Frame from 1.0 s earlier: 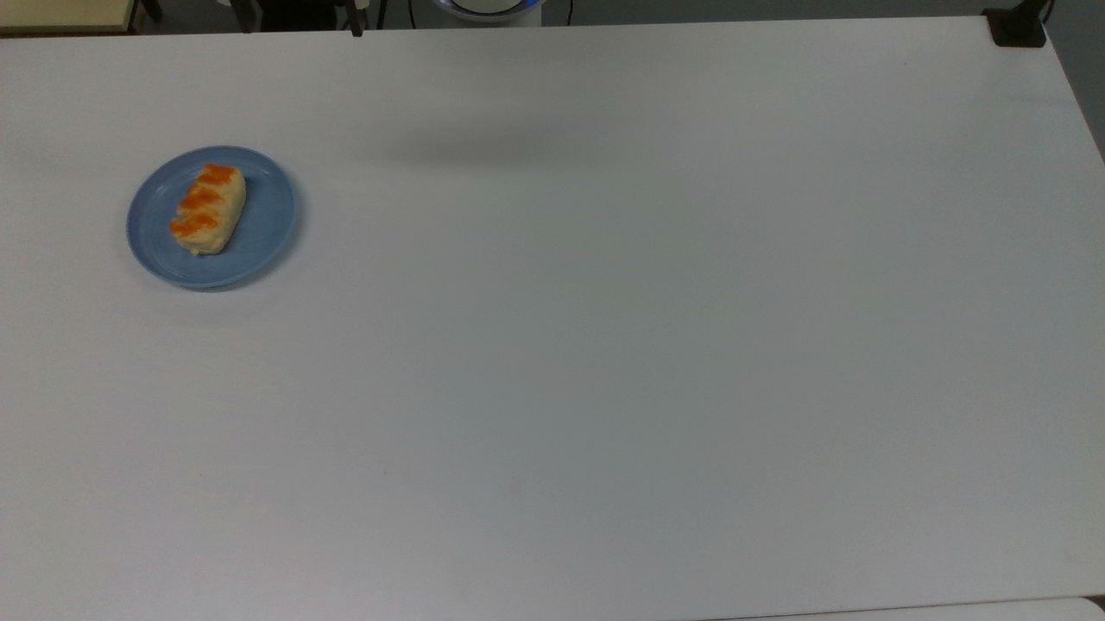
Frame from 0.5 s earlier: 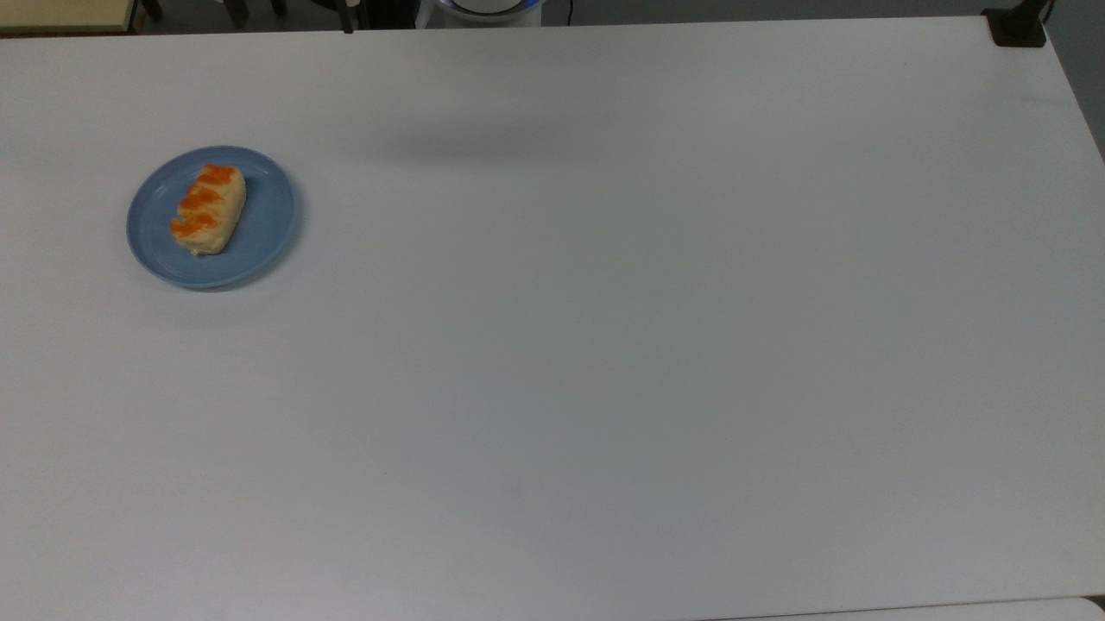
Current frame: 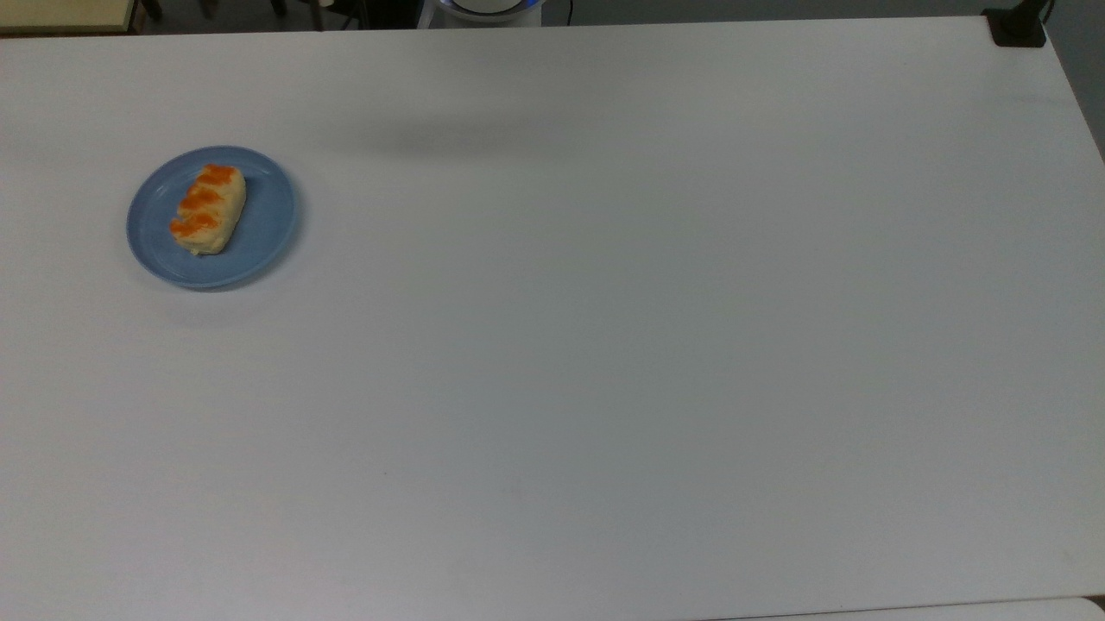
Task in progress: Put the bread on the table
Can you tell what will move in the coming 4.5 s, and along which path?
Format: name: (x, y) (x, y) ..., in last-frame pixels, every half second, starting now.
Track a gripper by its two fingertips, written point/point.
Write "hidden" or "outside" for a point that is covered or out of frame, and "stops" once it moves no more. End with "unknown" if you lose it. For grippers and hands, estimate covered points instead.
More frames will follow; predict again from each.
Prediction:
golden bread loaf: (209, 209) (209, 209) (209, 209) (209, 209) (215, 200) (305, 119) (454, 121) (521, 198) (532, 225) (532, 226)
black robot gripper: (209, 17)/(319, 29) (152, 57)/(251, 73) (150, 135)/(237, 152) (167, 196)/(238, 213) (190, 202)/(231, 213) (289, 126)/(320, 132) (436, 129)/(466, 130) (506, 206)/(534, 206) (499, 232)/(554, 241) (434, 152)/(519, 177)

